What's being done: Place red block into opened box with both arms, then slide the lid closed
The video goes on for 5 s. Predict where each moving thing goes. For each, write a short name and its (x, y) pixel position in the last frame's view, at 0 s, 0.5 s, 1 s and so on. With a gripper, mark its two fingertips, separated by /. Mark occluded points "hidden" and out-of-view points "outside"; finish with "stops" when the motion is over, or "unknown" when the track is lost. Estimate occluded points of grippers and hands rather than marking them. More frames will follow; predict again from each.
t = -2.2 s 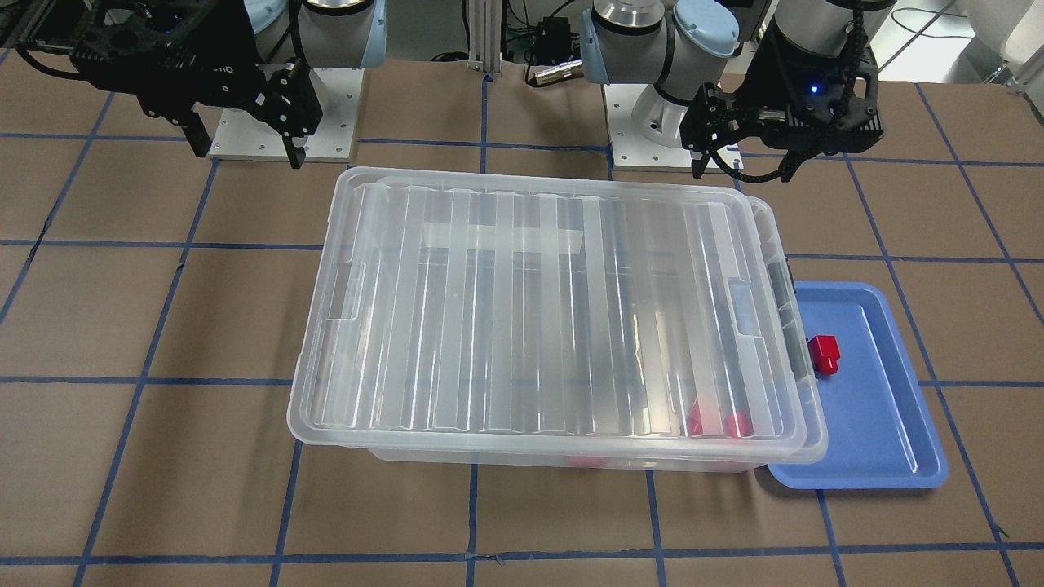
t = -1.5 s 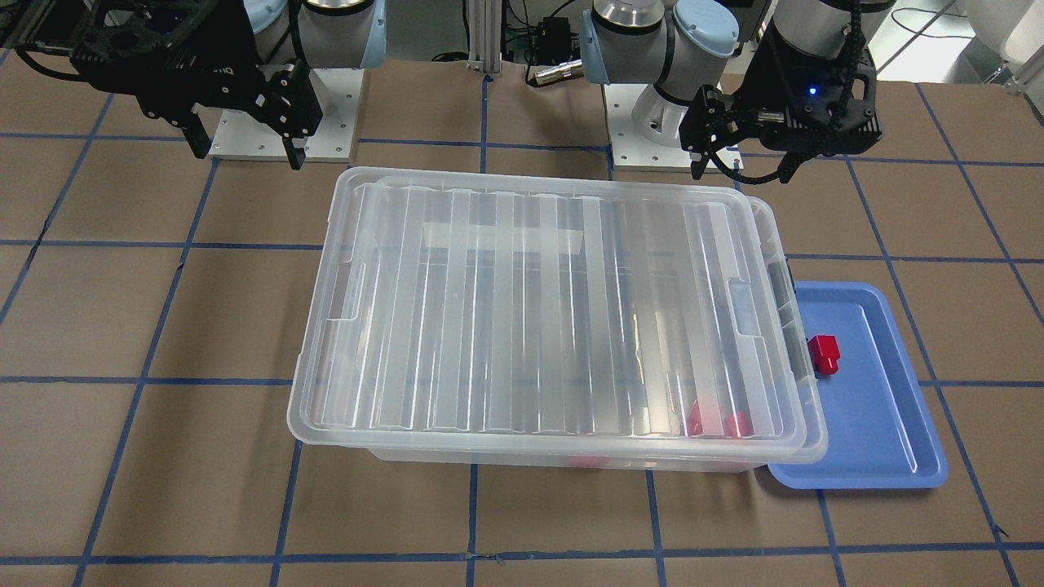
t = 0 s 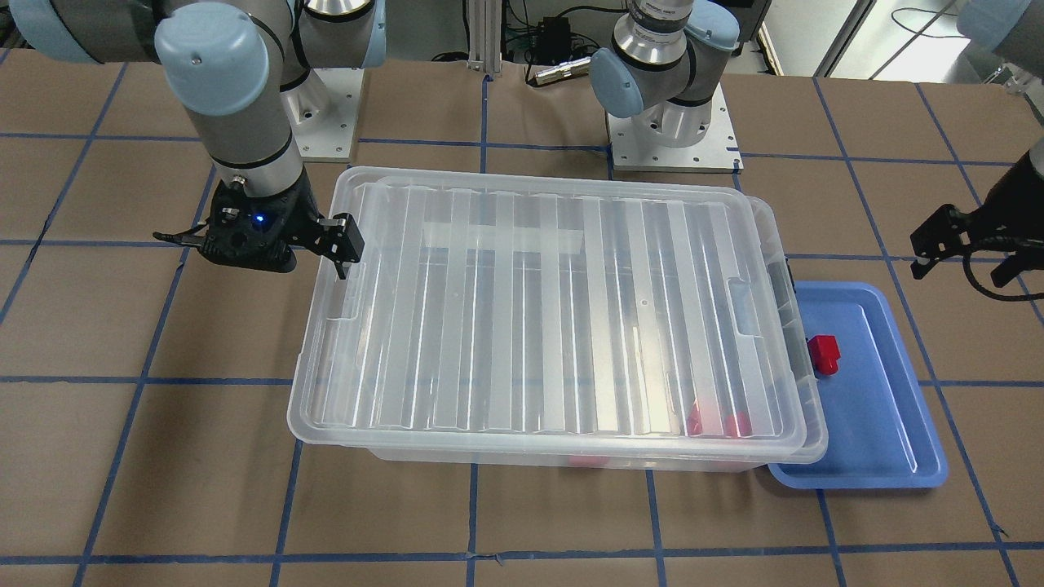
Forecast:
red block: (824, 354) (824, 354) (824, 354) (824, 354) (826, 354) (830, 355) (859, 348) (916, 333) (904, 321) (835, 311) (770, 302)
clear plastic lid: (543, 303) (523, 303) (502, 302) (481, 301) (458, 299) (432, 298) (417, 296) stops
robot's left gripper: (988, 282)/(915, 275) (942, 325)/(880, 317) (896, 339)/(845, 332) (870, 343)/(823, 338) (854, 348)/(810, 345) (844, 352)/(807, 351) (837, 354)/(821, 354) (894, 343)/(875, 343) (953, 298)/(930, 297) (863, 286)/(837, 287) (770, 295)/(746, 297)
robot's right gripper: (340, 271)/(273, 262) (336, 286)/(269, 278) (297, 290)/(227, 277) (266, 291)/(193, 278) (247, 288)/(171, 278) (213, 285)/(134, 277) (187, 278)/(106, 273) (179, 275)/(97, 269) (185, 251)/(99, 247) (234, 190)/(147, 181) (274, 183)/(189, 171)

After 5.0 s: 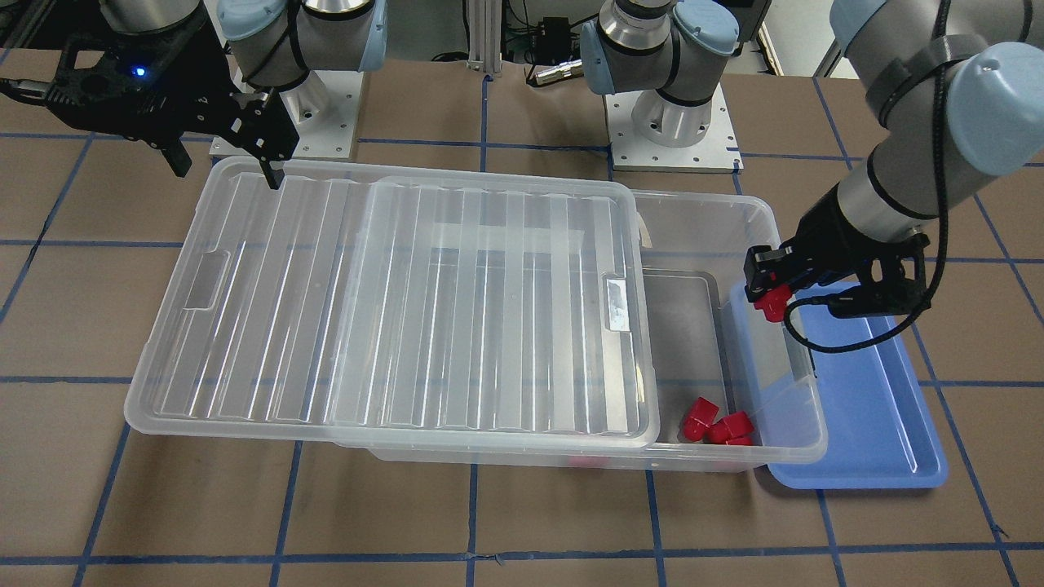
red block: (772, 302) (749, 312) (726, 322) (704, 332) (696, 336) (690, 339) (686, 338) stops
robot's left gripper: (774, 294)/(750, 295) (733, 319)/(711, 320) (713, 319)/(692, 320) (705, 326)/(685, 327) (699, 331)/(679, 332) (695, 330)/(675, 332) (712, 328)/(667, 331) (730, 316)/(676, 319) (780, 265)/(716, 269) (817, 205)/(743, 208) (763, 191)/(686, 187)
robot's right gripper: (274, 183)/(189, 171) (272, 182)/(187, 170) (272, 182)/(187, 169) (272, 182)/(187, 169) (271, 182)/(186, 169) (271, 182)/(186, 169) (271, 182)/(186, 169) (268, 182)/(183, 169) (205, 185)/(114, 174) (125, 197)/(37, 189) (140, 243)/(66, 233)

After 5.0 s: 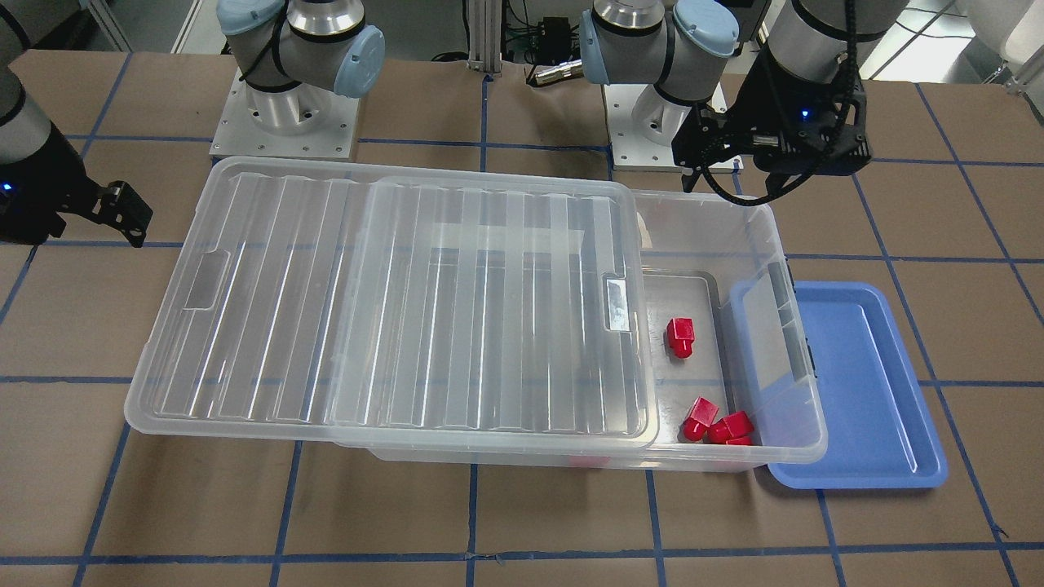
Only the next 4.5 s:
clear plastic lid: (409, 295) (439, 297) (469, 299) (498, 300) (526, 302) (545, 303) stops
robot's right gripper: (138, 241)/(64, 231) (169, 258)/(99, 250) (221, 267)/(153, 262) (270, 272)/(203, 268) (307, 284)/(242, 277) (312, 290)/(246, 283) (288, 234)/(212, 226) (276, 175)/(195, 168) stops

